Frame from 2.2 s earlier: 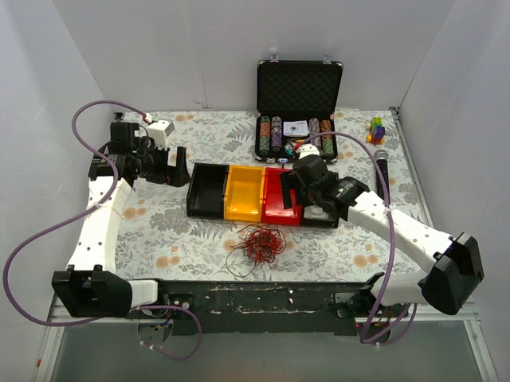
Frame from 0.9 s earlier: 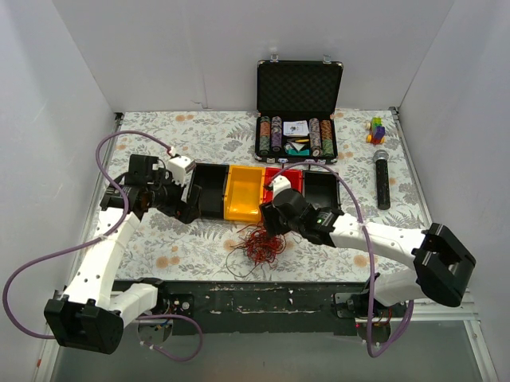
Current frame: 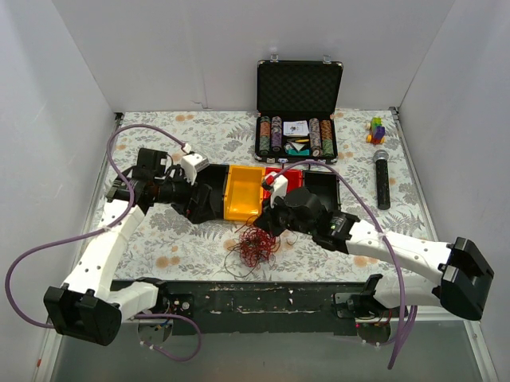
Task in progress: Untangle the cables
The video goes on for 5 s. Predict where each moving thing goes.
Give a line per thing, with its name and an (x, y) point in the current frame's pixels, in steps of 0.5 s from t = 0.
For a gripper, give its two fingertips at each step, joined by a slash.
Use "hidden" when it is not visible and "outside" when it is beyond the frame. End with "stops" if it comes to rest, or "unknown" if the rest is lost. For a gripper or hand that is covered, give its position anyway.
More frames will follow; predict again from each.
red cable tangle: (255, 246) (250, 251) (247, 253) (243, 255) (233, 235) (225, 229) (225, 231) (233, 234) (241, 238) (248, 244) (257, 254)
thin brown cable: (250, 244) (245, 249) (242, 249) (239, 250) (231, 230) (225, 223) (224, 223) (230, 220) (235, 217) stops
robot's left gripper: (198, 201)/(216, 217) (223, 206)/(231, 227) (230, 217)/(235, 234) (235, 226)/(235, 227) (235, 195)/(236, 197) (234, 198)/(235, 199) (234, 201)/(234, 202) (236, 199)/(237, 200) (230, 176)/(231, 178) (217, 137)/(218, 139) (208, 153)/(209, 155)
robot's right gripper: (254, 222)/(254, 222) (240, 229)/(240, 229) (236, 230)/(236, 230) (234, 231)/(236, 229) (252, 252)/(267, 237) (238, 235)/(253, 221) (228, 241)/(241, 227) (231, 235)/(232, 234) (253, 245)/(253, 245) (254, 237)/(254, 237) (265, 255)/(278, 248)

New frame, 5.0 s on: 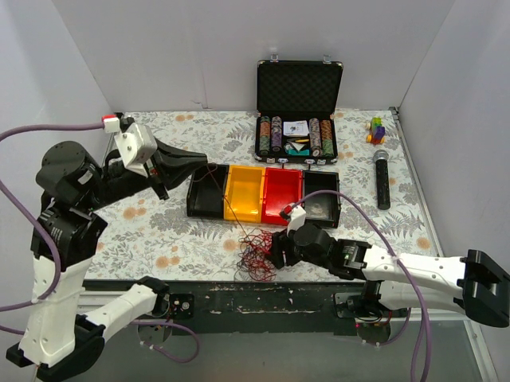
thin brown cable: (232, 214) (209, 171) (186, 128) (167, 96) (150, 86) (97, 72) (167, 80) (185, 80) (189, 90) (194, 101) (194, 103)
robot's left gripper: (207, 154)/(208, 156) (201, 112)/(202, 114) (164, 56)/(167, 58) outside outside outside (144, 23)/(148, 25) (154, 34)/(157, 35) (170, 52)/(173, 53) (170, 51)/(172, 53) (159, 33)/(162, 34)
robot's right gripper: (265, 255)/(278, 247) (262, 252)/(275, 244) (271, 265)/(286, 256) (275, 267)/(289, 259) (272, 265)/(287, 257) (270, 264)/(284, 256) (273, 266)/(287, 258) stops

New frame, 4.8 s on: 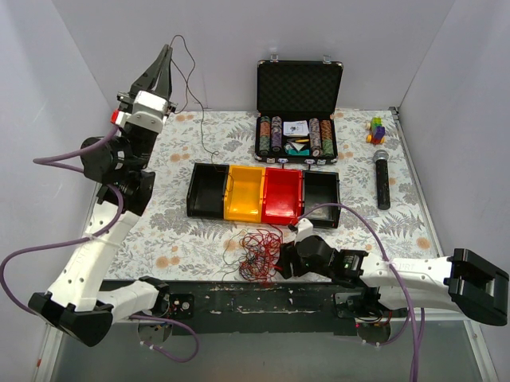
thin brown cable: (198, 108) (186, 94) (186, 87) (198, 109) (200, 128) (212, 144) (200, 146) (191, 158) (185, 163) (189, 170) (195, 178)
robot's left gripper: (167, 45)/(170, 46) (155, 25)/(158, 26) (160, 24)/(163, 25) (173, 49)/(176, 50) (181, 65)/(183, 66) (190, 95)/(192, 95) (167, 115)/(169, 116) (153, 131)/(155, 132) (139, 138)/(142, 139) (146, 148)/(148, 148) (169, 139)/(171, 139)

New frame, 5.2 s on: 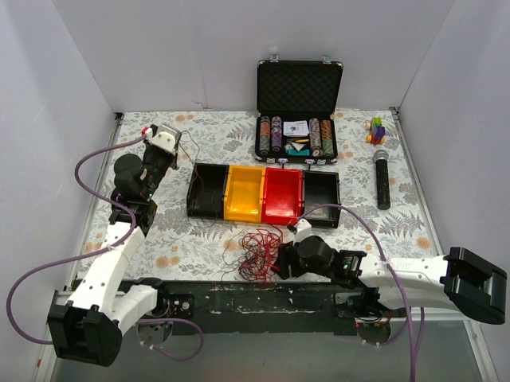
thin brown cable: (197, 181) (204, 196) (206, 202) stops
robot's left gripper: (179, 132)/(181, 133) (194, 150)/(195, 151) (198, 161)/(205, 165) (187, 154)/(208, 168) (195, 209)/(206, 226) (198, 211)/(206, 224) (201, 214)/(205, 220) (202, 179)/(203, 180) (199, 212)/(204, 223) (199, 225)/(204, 235) (203, 218)/(204, 220)

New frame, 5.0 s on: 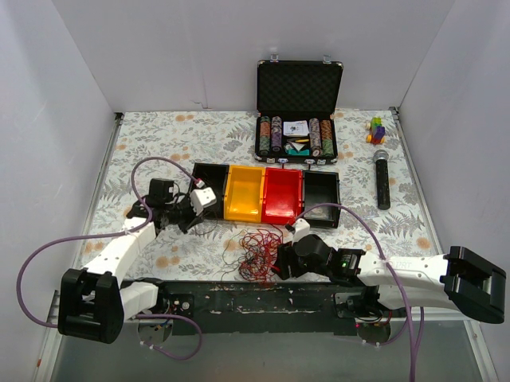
thin brown cable: (206, 204) (206, 204) (206, 204) (206, 203) (207, 192) (210, 186) stops
robot's left gripper: (203, 219)/(204, 220) (199, 205)/(206, 218) (196, 223)/(204, 237) (203, 232)/(204, 233) (205, 200)/(206, 201) (200, 186)/(201, 187) (199, 189)/(204, 197) (201, 174)/(214, 191) (225, 178)/(236, 194) (233, 172)/(243, 189) (232, 173)/(237, 182)

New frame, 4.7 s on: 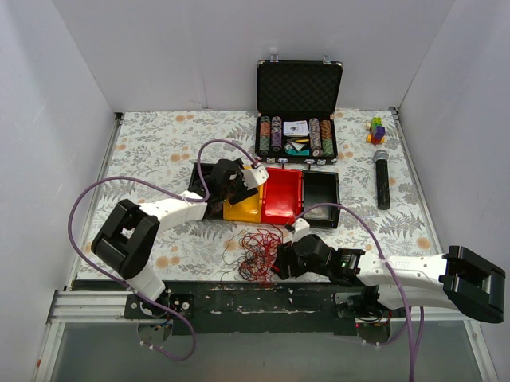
robot's left gripper: (232, 172)/(241, 188) (232, 176)/(233, 177) (214, 168)/(215, 169) (217, 187)/(218, 189) (215, 169)/(231, 183) (209, 165)/(223, 177) (214, 200)/(214, 201) (215, 206)/(216, 207) (214, 190)/(222, 202) (223, 204)/(229, 224) (234, 249)/(233, 271)
robot's right gripper: (272, 268)/(285, 262) (272, 268)/(285, 262) (272, 269)/(286, 262) (272, 268)/(285, 262) (272, 268)/(285, 262) (272, 268)/(285, 262) (271, 268)/(285, 262) (271, 268)/(285, 262) (272, 269)/(286, 262) (279, 271)/(292, 264) (292, 270)/(307, 264)

